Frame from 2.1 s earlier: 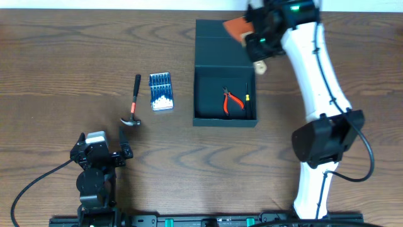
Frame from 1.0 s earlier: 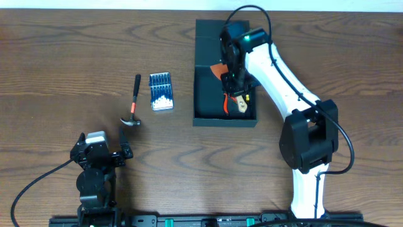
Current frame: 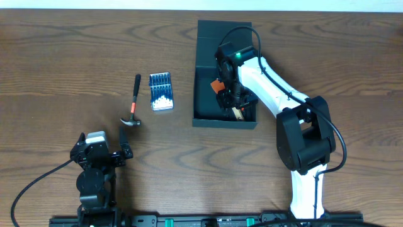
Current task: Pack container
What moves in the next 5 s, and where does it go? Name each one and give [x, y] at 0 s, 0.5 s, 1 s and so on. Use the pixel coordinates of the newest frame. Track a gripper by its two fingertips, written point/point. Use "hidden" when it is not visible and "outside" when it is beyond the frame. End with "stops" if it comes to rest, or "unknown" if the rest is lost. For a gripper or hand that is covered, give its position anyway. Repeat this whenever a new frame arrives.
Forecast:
left gripper: [82, 134]/[121, 128] [82, 134]/[121, 128] [82, 134]/[121, 128] [83, 133]/[122, 128] [86, 133]/[125, 129] [98, 125]/[137, 122] [116, 112]/[157, 111] [134, 98]/[176, 99] [142, 95]/[181, 97] [142, 83]/[179, 85] [140, 83]/[171, 84]
right gripper: [223, 105]/[243, 98] [220, 82]/[249, 76] [249, 46]/[281, 44] [297, 37]/[330, 40] [313, 37]/[345, 42] [319, 37]/[351, 43] stops

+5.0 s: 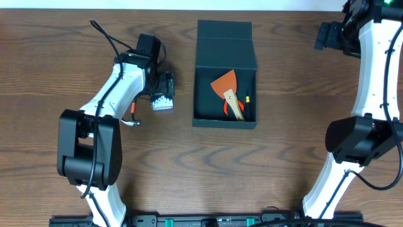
left gripper: [140, 83]/[171, 84] [142, 83]/[173, 82] [146, 86]/[178, 85] [148, 89]/[180, 89] [148, 91]/[179, 90] [148, 91]/[179, 90] [148, 91]/[178, 90] [150, 91]/[173, 91] [150, 90]/[173, 89] [150, 89]/[173, 88] [153, 86]/[176, 85]

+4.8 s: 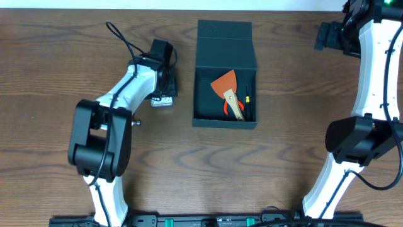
blue precision screwdriver case: [161, 88] [169, 80] [176, 73] [204, 84] [212, 92] [212, 94] [213, 96] [213, 98] stops
left gripper: [150, 88]/[173, 87] [157, 82]/[180, 82] [163, 77]/[188, 78] [191, 88]/[215, 94] [200, 95]/[223, 99] [201, 96]/[224, 100] [202, 97]/[225, 99] [202, 98]/[225, 101] stops

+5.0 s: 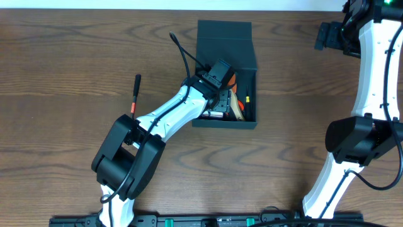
left gripper: [201, 100]/[227, 103] [202, 96]/[230, 99] [198, 77]/[228, 81] [149, 59]/[178, 60] [133, 78]/[161, 77] [125, 95]/[152, 95] [122, 106]/[152, 106] [118, 104]/[154, 105] [110, 102]/[149, 103] [103, 114]/[141, 115] [110, 117]/[144, 118]

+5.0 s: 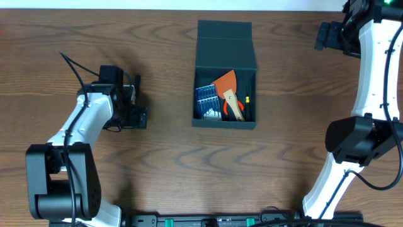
left gripper: [110, 117]/[144, 118] [110, 115]/[143, 117] [111, 112]/[143, 115] [113, 113]/[143, 116] [113, 113]/[144, 116] [113, 113]/[144, 116] [116, 112]/[146, 116] stops

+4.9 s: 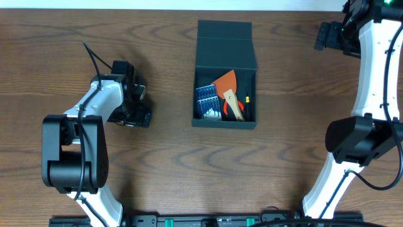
small hammer with black and orange handle: [133, 102] [133, 102] [133, 102] [133, 102] [133, 102] [133, 102] [131, 95] [127, 81] [141, 77] [166, 80] [192, 84]
left gripper: [118, 112]/[148, 117] [118, 112]/[148, 117] [119, 112]/[146, 116] [122, 112]/[142, 115] [126, 113]/[139, 115] [128, 112]/[136, 114] [127, 106]/[134, 108] [123, 94]/[130, 96] [134, 92]/[141, 94] [156, 97]/[163, 100] [178, 102]/[184, 107]

